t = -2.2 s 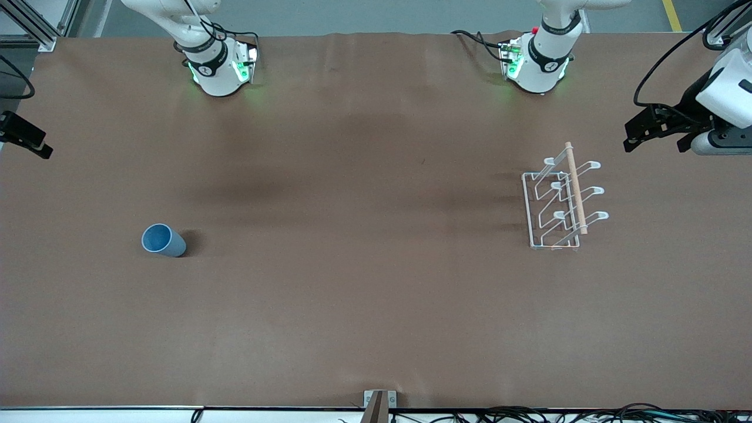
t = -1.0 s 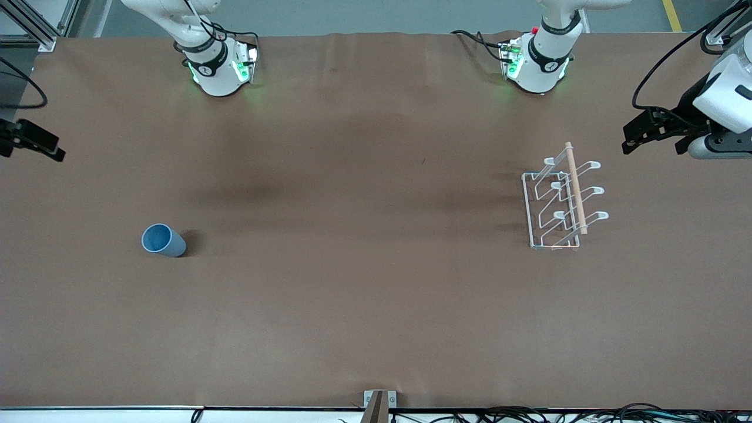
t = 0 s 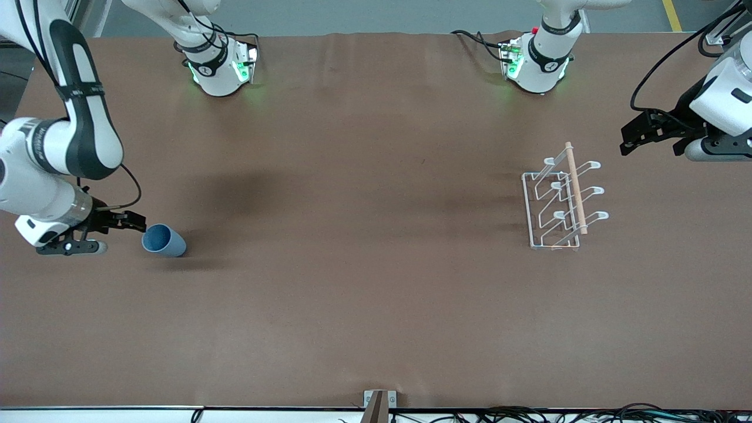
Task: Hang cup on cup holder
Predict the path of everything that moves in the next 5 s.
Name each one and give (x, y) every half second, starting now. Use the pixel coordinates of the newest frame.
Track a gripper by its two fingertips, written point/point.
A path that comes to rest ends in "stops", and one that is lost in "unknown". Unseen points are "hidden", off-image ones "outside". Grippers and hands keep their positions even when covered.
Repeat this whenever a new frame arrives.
blue cup: (163, 241) (164, 241) (165, 241) (166, 241) (163, 232) (200, 196) (264, 155) (324, 134) (353, 132) stops
robot's left gripper: (624, 152)/(673, 152) (622, 152)/(670, 152) (622, 152)/(670, 152) (621, 152)/(670, 152) (621, 153)/(670, 153) (621, 154)/(670, 155) (602, 145)/(648, 168) (514, 114)/(541, 154) (411, 99)/(425, 141) (366, 98)/(377, 137) (353, 115)/(365, 152)
robot's right gripper: (107, 230)/(142, 228) (124, 240)/(156, 238) (136, 241)/(161, 240) (149, 242)/(151, 242) (138, 238)/(140, 238) (185, 199)/(187, 199) (258, 156)/(258, 155) (318, 138)/(319, 138) (347, 135)/(348, 134) stops

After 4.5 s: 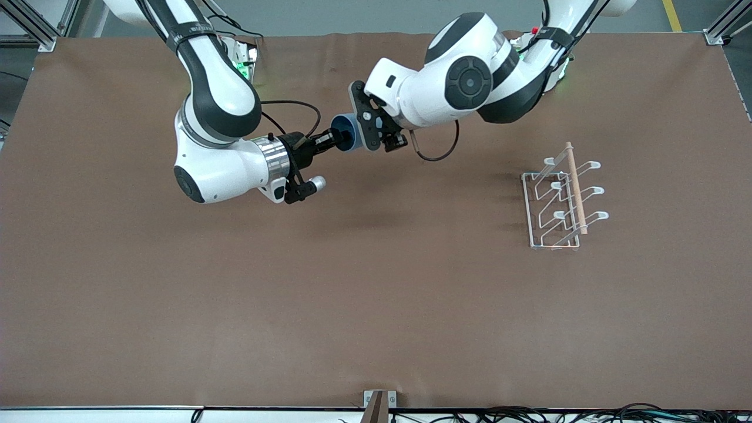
blue cup: (356, 132) (356, 133) (356, 134) (359, 137) (390, 147) (461, 160) (518, 166) (552, 184) (567, 199) (570, 204) (568, 209)
robot's left gripper: (367, 98)/(378, 137) (354, 114)/(365, 152) (349, 119)/(359, 150) (349, 119)/(359, 150) (367, 124)/(377, 155) (455, 147)/(472, 172) (511, 154)/(522, 181) (552, 176)/(559, 204) (566, 191)/(568, 219) (577, 192)/(577, 220) (576, 196)/(577, 225)
robot's right gripper: (348, 135)/(349, 134) (348, 136)/(349, 135) (347, 138)/(348, 138) (347, 138)/(348, 137) (340, 136)/(354, 131) (261, 167)/(287, 163) (137, 201)/(172, 204) (51, 191)/(95, 194) (22, 156)/(68, 166) (18, 154)/(65, 162) (12, 155)/(60, 163)

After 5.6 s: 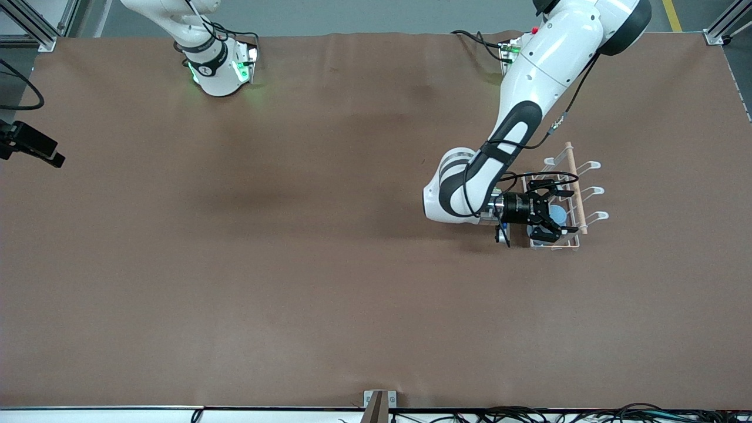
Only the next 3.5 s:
robot's left gripper: (574, 195)/(579, 229) (572, 198)/(598, 222) (576, 202)/(623, 211) (608, 195)/(659, 197) (611, 174)/(661, 176) (633, 146)/(685, 147) (645, 145)/(696, 143) (637, 151)/(687, 148)

